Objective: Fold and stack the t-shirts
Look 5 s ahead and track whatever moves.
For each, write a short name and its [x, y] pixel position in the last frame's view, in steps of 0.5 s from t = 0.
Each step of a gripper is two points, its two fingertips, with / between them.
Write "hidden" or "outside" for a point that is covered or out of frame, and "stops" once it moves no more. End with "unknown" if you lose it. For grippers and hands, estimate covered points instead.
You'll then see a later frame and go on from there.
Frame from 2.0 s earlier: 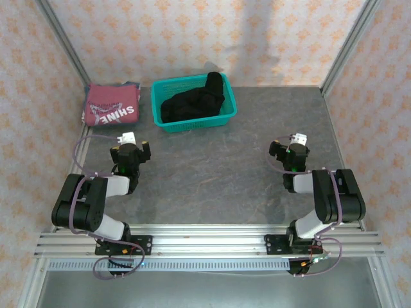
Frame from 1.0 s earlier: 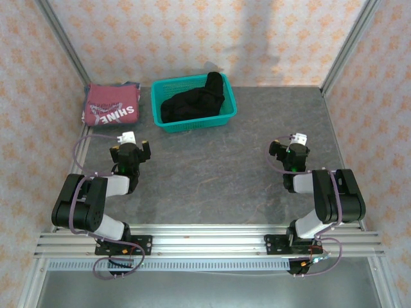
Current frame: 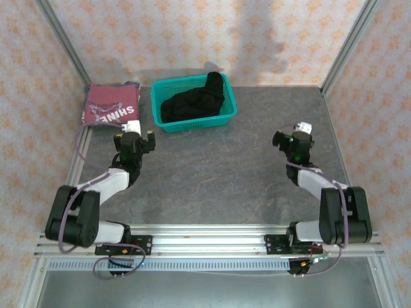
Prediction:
black t-shirt: [195, 102] [195, 102] [195, 102] [199, 107] [200, 98] [200, 86] [200, 73] [180, 118] [195, 137] [204, 165] [204, 165]
teal plastic basket: [194, 102] [194, 102] [194, 102] [197, 108] [212, 109] [231, 107] [249, 106] [268, 103] [316, 109] stops
left gripper: [119, 135]/[150, 132] [163, 104]/[175, 111] [191, 100]/[196, 111] [197, 102]/[201, 114] [193, 93]/[196, 103] [188, 82]/[190, 90] [182, 70]/[184, 76] [183, 95]/[184, 101] [191, 116]/[192, 121] [202, 117]/[204, 130] [176, 151]/[184, 147]
right gripper: [279, 132]/[311, 139] [251, 106]/[267, 116] [230, 105]/[243, 117] [232, 117]/[237, 122] [244, 122]/[247, 126] [257, 126]/[259, 130] [270, 130]/[272, 133] [279, 128]/[282, 132] [293, 132]/[295, 135] [286, 122]/[293, 126] [242, 142]/[253, 151]

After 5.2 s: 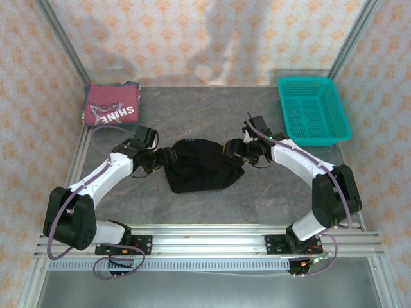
black t-shirt: [204, 165] [204, 165] [207, 161] [207, 143] [192, 112] [200, 114] [214, 126] [229, 139] [225, 139] [221, 139] [217, 139]
left gripper: [165, 165]/[176, 155] [169, 169]/[184, 158] [181, 160]/[187, 156] [179, 126]/[181, 129] [164, 86]/[167, 91] [166, 100]/[171, 100] [173, 127]/[181, 122] [179, 155]/[190, 143] [177, 151]/[186, 142] [176, 147]/[182, 141] [174, 142]/[177, 139]
right gripper: [224, 150]/[237, 160] [223, 156]/[236, 163] [231, 156]/[236, 160] [238, 128]/[239, 132] [245, 96]/[244, 102] [247, 103]/[250, 109] [248, 119]/[257, 126] [249, 135]/[264, 143] [251, 141]/[263, 148] [254, 146]/[262, 152] [257, 151]/[261, 157]

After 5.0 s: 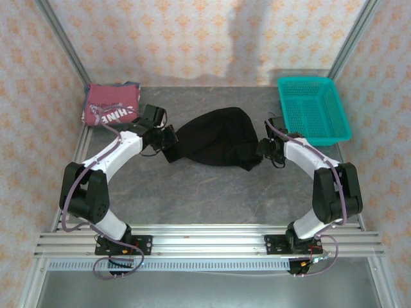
black t-shirt: [217, 139] [215, 139] [214, 140] [214, 140] [209, 140] [202, 138] [210, 122] [220, 111] [208, 142] stops
left gripper: [174, 142]/[177, 139] [172, 151]/[179, 144] [170, 159]/[180, 150] [173, 160]/[181, 153] [172, 138]/[174, 138] [158, 108]/[160, 112] [154, 87]/[157, 91] [159, 90]/[162, 93] [159, 146]/[164, 142] [151, 174]/[163, 164] [149, 192]/[163, 184]
right gripper: [257, 151]/[261, 157] [257, 149]/[260, 154] [256, 146]/[259, 151] [258, 145]/[260, 150] [264, 135]/[266, 140] [278, 108]/[278, 113] [287, 80]/[285, 84] [286, 78]/[284, 82] [273, 134]/[271, 138] [270, 130]/[269, 134] [270, 131]/[268, 134]

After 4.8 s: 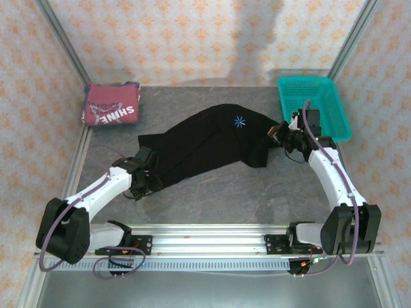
black t-shirt: [208, 142] [208, 142] [211, 131] [201, 120] [198, 119] [200, 122] [204, 126] [203, 131] [202, 143] stops
left gripper: [145, 196]/[162, 186] [154, 186]/[163, 182] [144, 137]/[147, 139] [113, 73]/[117, 77] [86, 41]/[91, 46] [68, 34]/[74, 38] [72, 27]/[78, 31] [130, 32]/[136, 37] [121, 52]/[138, 56] [127, 89]/[144, 90] [137, 129]/[151, 126]
right gripper: [270, 130]/[268, 134] [270, 131]/[268, 135] [281, 108]/[279, 112] [307, 55]/[304, 59] [331, 36]/[327, 41] [349, 28]/[345, 34] [350, 17]/[346, 22] [284, 27]/[283, 32] [248, 55]/[263, 69] [245, 88]/[262, 100] [249, 121]/[265, 130]

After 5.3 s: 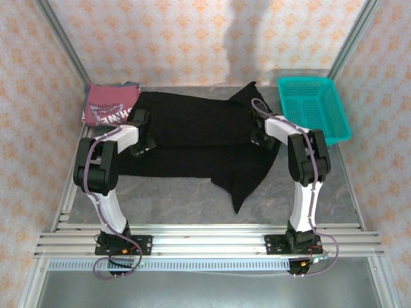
left gripper: [143, 153]/[155, 148] [135, 162]/[147, 154] [127, 172]/[139, 159] [118, 180]/[132, 165] [117, 175]/[124, 165] [116, 170]/[120, 165] [118, 158]/[120, 154] [123, 150]/[126, 147] [128, 146]/[131, 143] [130, 149]/[133, 145] [130, 151]/[133, 147]
right gripper: [252, 141]/[267, 148] [243, 160]/[260, 165] [235, 179]/[252, 183] [232, 189]/[250, 193] [233, 192]/[250, 196] [237, 188]/[246, 191] [245, 169]/[250, 172] [251, 160]/[262, 165] [256, 160]/[274, 167] [264, 179]/[282, 187] [264, 179]/[279, 186]

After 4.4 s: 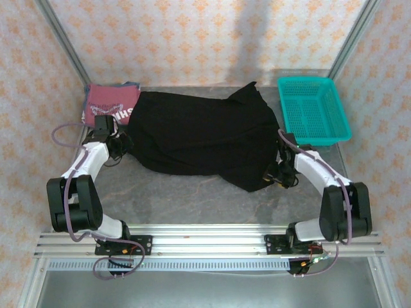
left gripper: [130, 148]/[133, 145] [130, 150]/[133, 147] [130, 152]/[133, 149] [128, 155]/[131, 152] [126, 160]/[129, 157] [124, 170]/[126, 167] [122, 168]/[124, 165] [122, 159]/[125, 156] [126, 138]/[130, 136] [135, 132]/[139, 128] [131, 140]/[145, 126]
right gripper: [265, 179]/[283, 187] [264, 179]/[279, 186] [265, 177]/[277, 183] [270, 172]/[277, 176] [276, 169]/[279, 173] [284, 174]/[287, 178] [282, 158]/[284, 162] [280, 143]/[282, 147] [269, 119]/[272, 122] [258, 106]/[263, 110] [254, 109]/[271, 116]

